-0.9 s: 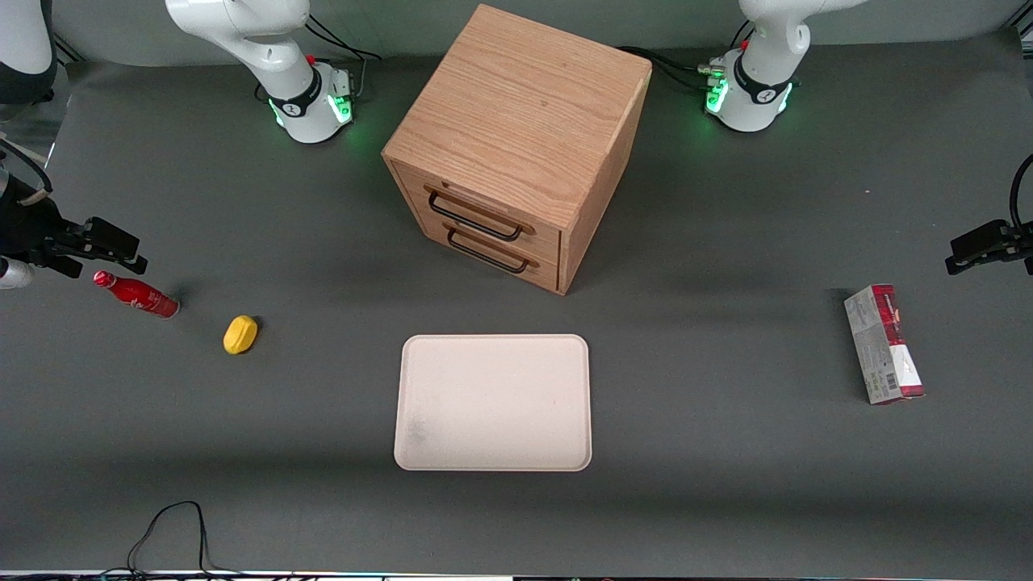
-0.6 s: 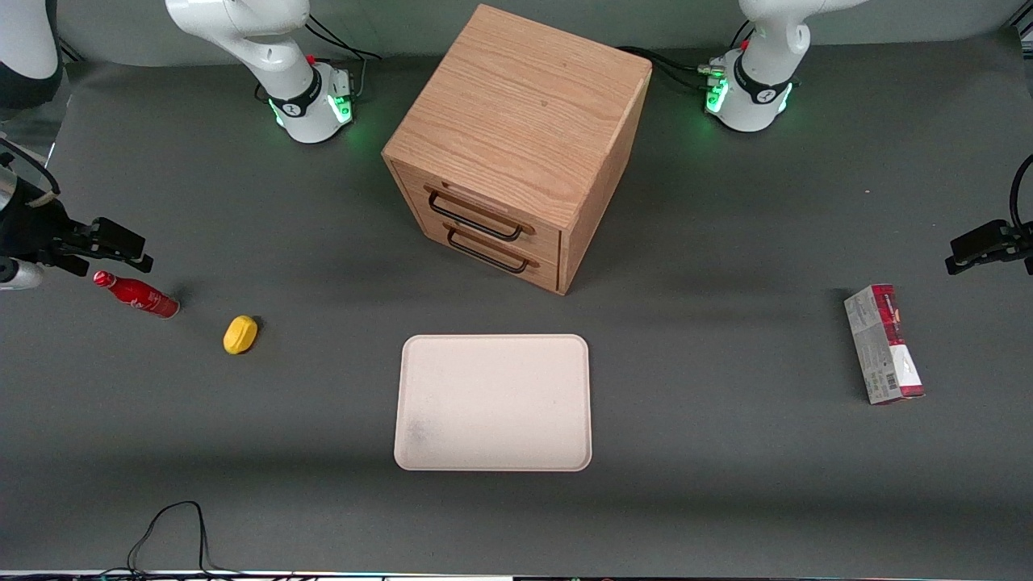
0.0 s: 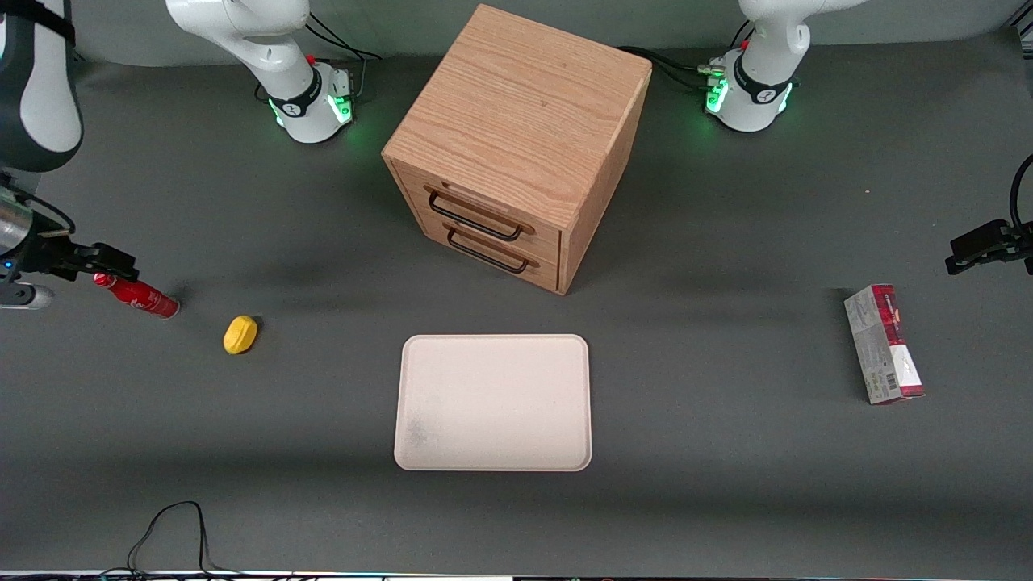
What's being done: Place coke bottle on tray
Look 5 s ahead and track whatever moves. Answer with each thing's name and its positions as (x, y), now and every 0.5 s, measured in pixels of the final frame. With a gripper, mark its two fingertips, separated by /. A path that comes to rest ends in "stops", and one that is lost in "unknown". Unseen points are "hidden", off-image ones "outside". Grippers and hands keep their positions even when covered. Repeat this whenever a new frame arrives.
red coke bottle: (139, 295) (139, 295) (139, 295) (139, 295) (139, 295) (121, 313) (168, 316) (251, 320) (366, 375) (410, 407) (409, 407)
gripper: (81, 275)/(137, 277) (46, 279)/(95, 278) (87, 285)/(129, 283) (99, 285)/(134, 284) (110, 288)/(125, 287) (91, 304)/(107, 304) (85, 311)/(104, 312) (216, 305)/(236, 308) (355, 368)/(372, 371) (387, 401)/(403, 404) (380, 404)/(408, 408)

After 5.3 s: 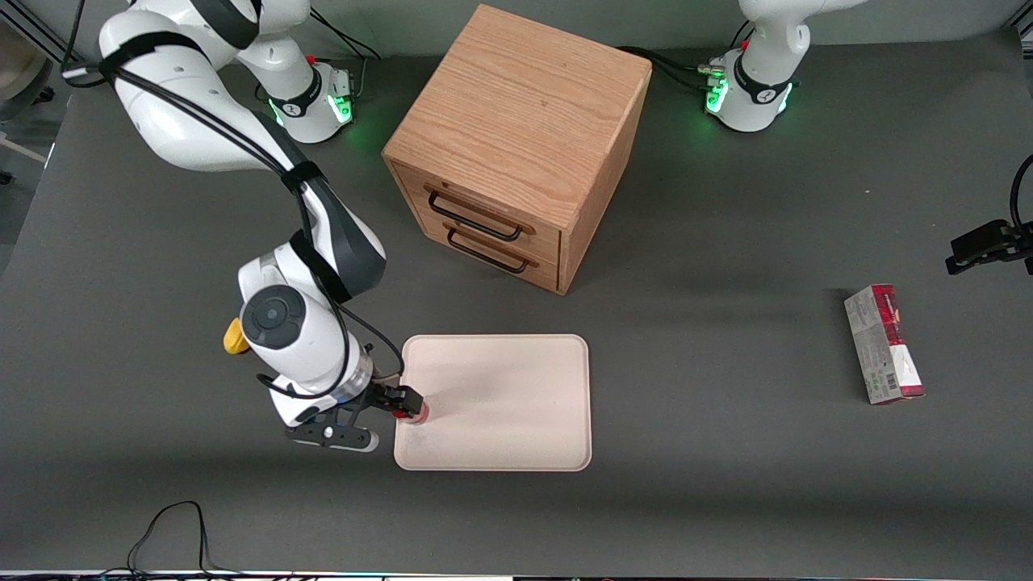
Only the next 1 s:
gripper: (362, 407)/(410, 413) (265, 374)/(323, 376) (120, 274)/(181, 272)

